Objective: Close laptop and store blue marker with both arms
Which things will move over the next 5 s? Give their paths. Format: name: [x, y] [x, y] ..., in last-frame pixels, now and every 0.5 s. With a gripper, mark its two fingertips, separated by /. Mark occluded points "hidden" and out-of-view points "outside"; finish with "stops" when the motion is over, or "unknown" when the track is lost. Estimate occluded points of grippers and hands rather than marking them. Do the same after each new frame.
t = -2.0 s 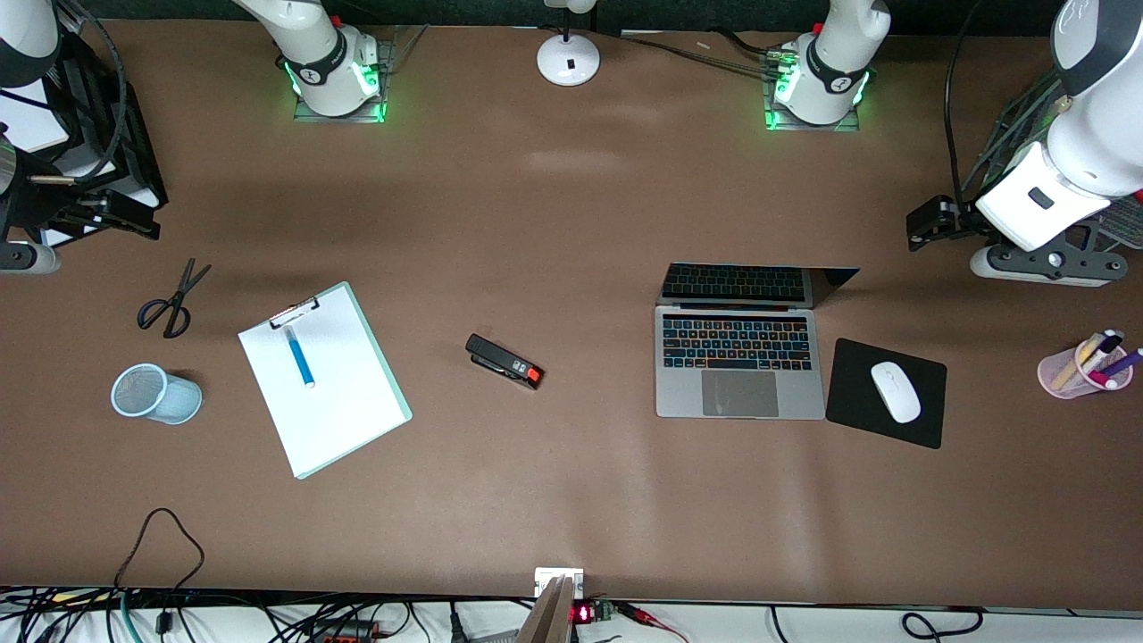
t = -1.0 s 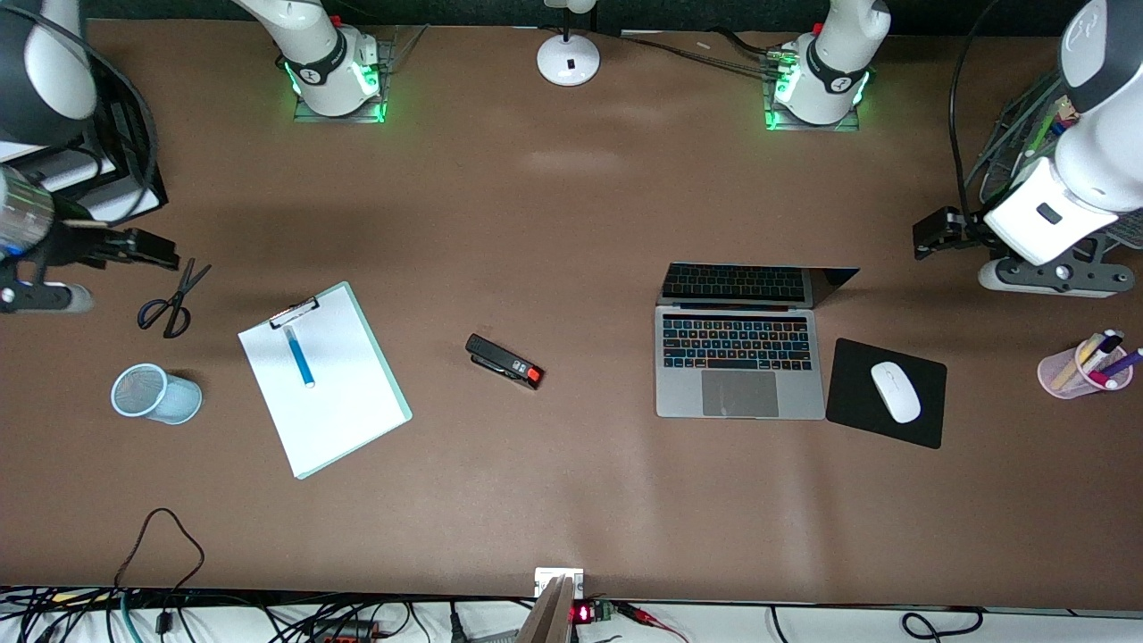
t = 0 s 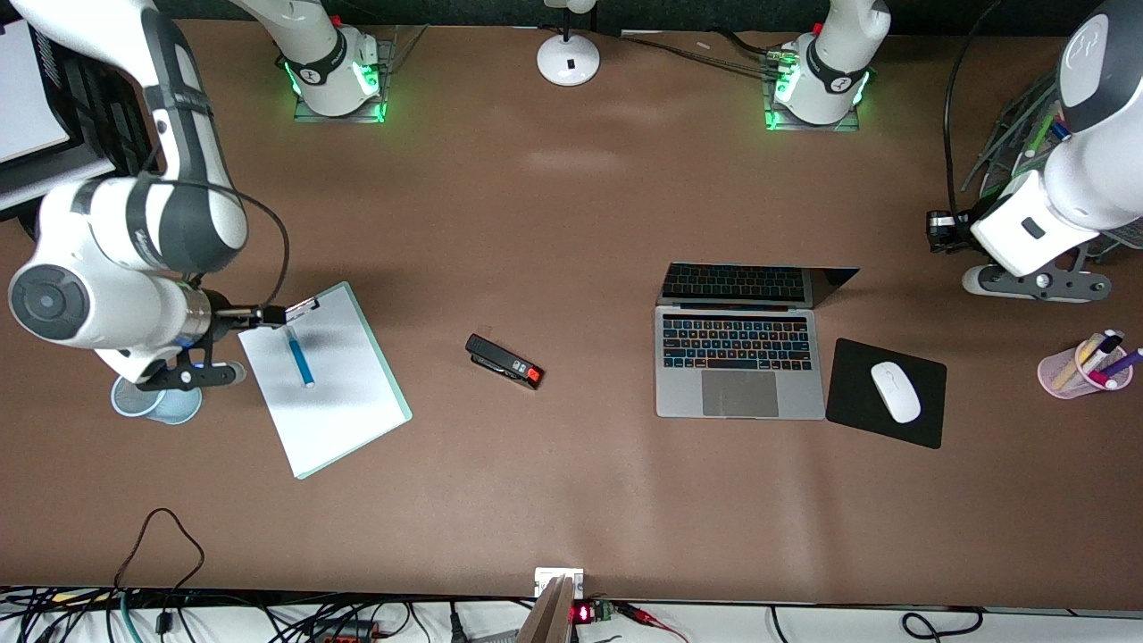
silver laptop: [741, 339] [741, 339] [741, 340] [740, 345] [739, 351] [739, 359] stops
robot's left gripper: [931, 246]/[948, 247] [881, 225]/[882, 225] [790, 215]/[790, 215] [764, 254]/[764, 254] [761, 297]/[761, 297] [759, 340]/[759, 341] [754, 379]/[754, 379] [743, 389]/[744, 389] [741, 391]/[742, 392] [780, 386]/[782, 386] [832, 330]/[855, 333]
robot's right gripper: [222, 325]/[278, 321] [238, 351]/[291, 344] [252, 363]/[303, 354] [260, 374]/[306, 357] [268, 386]/[312, 369] [281, 383]/[316, 369] [293, 377]/[320, 365] [295, 378]/[317, 368] [299, 377]/[315, 369] [303, 375]/[311, 372] [293, 387]/[302, 383]

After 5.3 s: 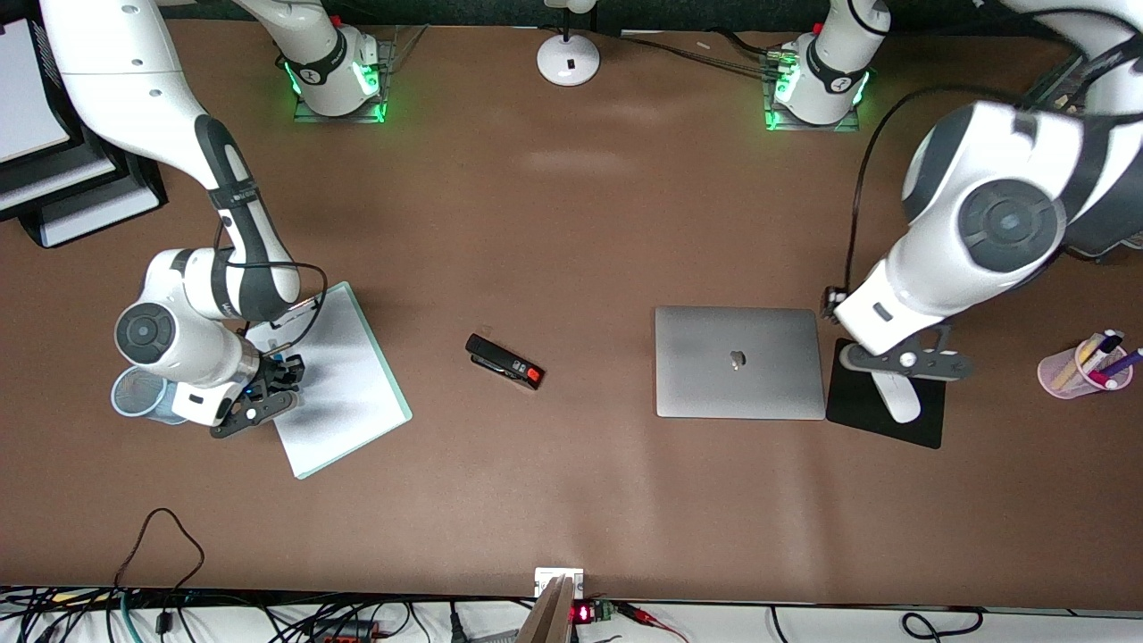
blue marker: [282, 361] [234, 371] [171, 387] [149, 382] [131, 372] [128, 382] [143, 389] [147, 387] [150, 384] [157, 388] [158, 398]
robot's left gripper: [836, 318]/[884, 323] [914, 255]/[989, 260] [967, 235]/[1044, 238] [957, 229]/[1033, 232] [952, 225]/[1025, 230] [960, 220]/[1034, 224] stops
robot's right gripper: [284, 392]/[293, 388] [217, 403]/[226, 397] [184, 408]/[193, 400] [158, 395]/[165, 385] [136, 373]/[141, 363] [130, 391]/[136, 381] [143, 397]/[149, 387] [140, 399]/[146, 389] [151, 389]/[156, 380] [152, 390]/[160, 375] [108, 402]/[134, 353]

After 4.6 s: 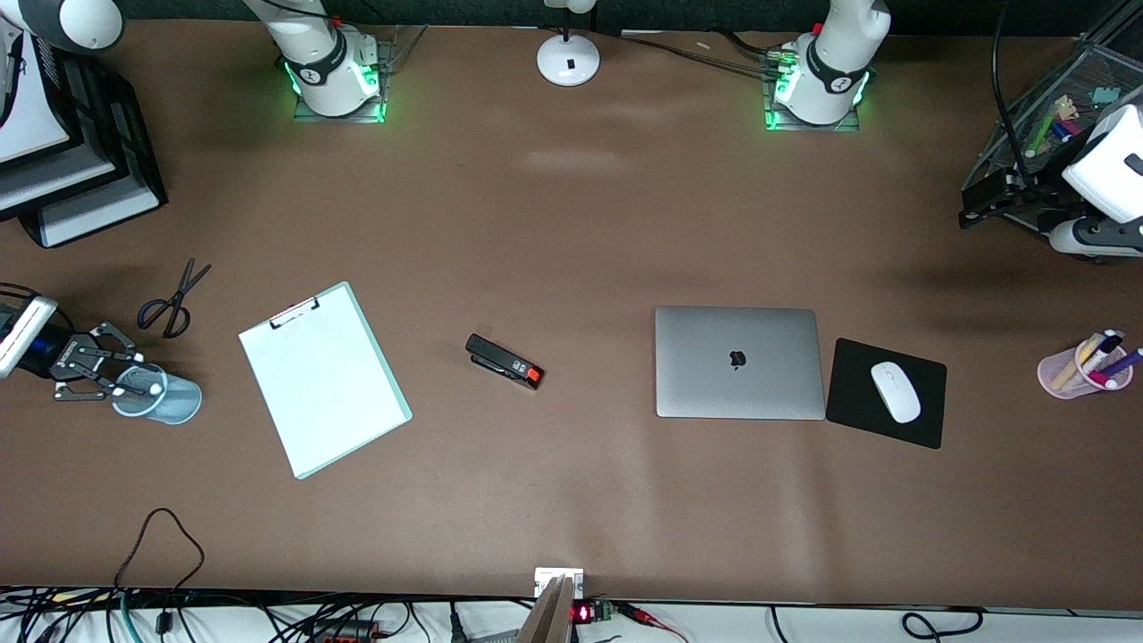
robot's right gripper: [149, 393]/[161, 372] [98, 400]/[124, 348] [37, 381]/[63, 322] [46, 370]/[76, 305] [117, 366]/[151, 308] [149, 329]/[201, 292] [159, 303]/[218, 291] [83, 272]/[151, 271] [40, 235]/[113, 235] [42, 207]/[114, 209] [42, 201]/[112, 205]

